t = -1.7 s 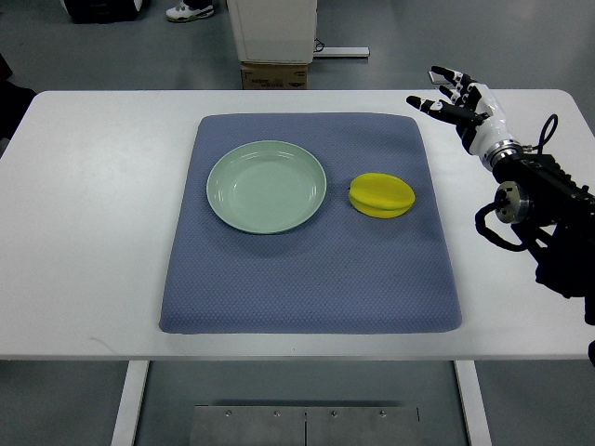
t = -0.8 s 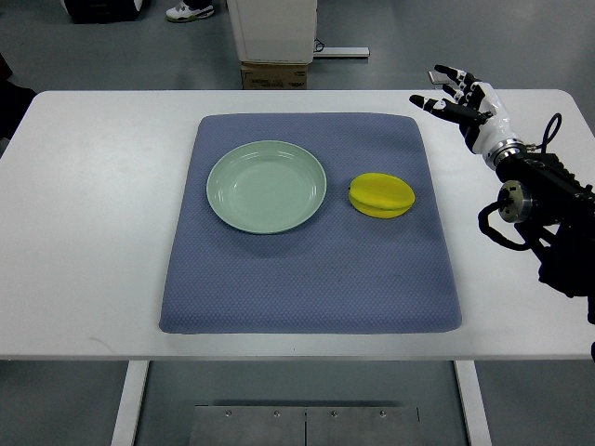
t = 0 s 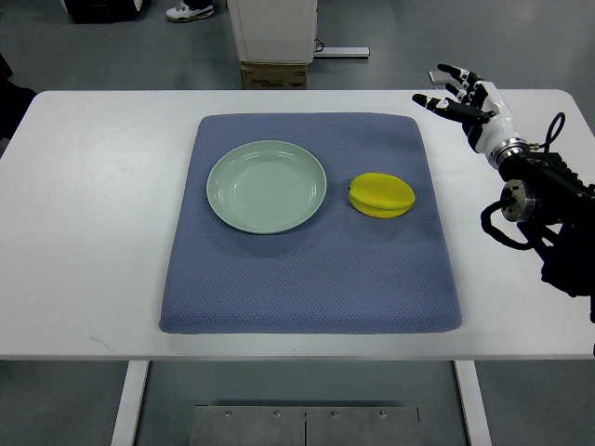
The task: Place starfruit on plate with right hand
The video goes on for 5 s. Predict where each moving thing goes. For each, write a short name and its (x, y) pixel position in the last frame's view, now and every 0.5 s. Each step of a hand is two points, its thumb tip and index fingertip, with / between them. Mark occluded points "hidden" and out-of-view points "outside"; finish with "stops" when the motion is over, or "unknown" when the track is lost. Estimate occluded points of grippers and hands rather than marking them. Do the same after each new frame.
yellow starfruit: (381, 195) (381, 195) (381, 195) (381, 195) (381, 195) (381, 195) (381, 195) (381, 195) (380, 195) (369, 185) (337, 151)
black and white robot hand: (413, 97)/(439, 66) (401, 107)/(422, 69) (390, 117)/(405, 73) (376, 147)/(379, 99) (365, 177)/(357, 126) (365, 191)/(355, 141) (366, 205)/(353, 157) (367, 217)/(352, 170) (365, 217)/(353, 174) (350, 199)/(341, 166) (318, 166)/(310, 131)

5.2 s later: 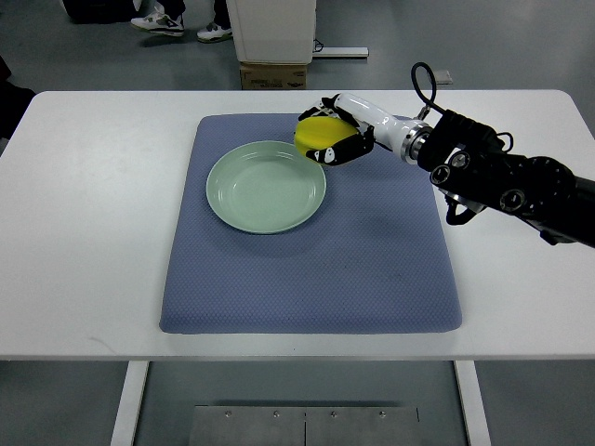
yellow starfruit: (326, 138) (276, 148) (286, 154) (304, 170) (301, 178) (293, 184) stops
black and white robot hand: (307, 154)/(298, 119) (257, 165)/(247, 129) (267, 169)/(258, 135) (283, 183)/(277, 150) (287, 192)/(280, 153) (288, 199)/(278, 152) (281, 205)/(270, 156) (317, 182)/(309, 134) (358, 142)/(365, 96) (396, 103)/(419, 66) (418, 88)/(450, 61)

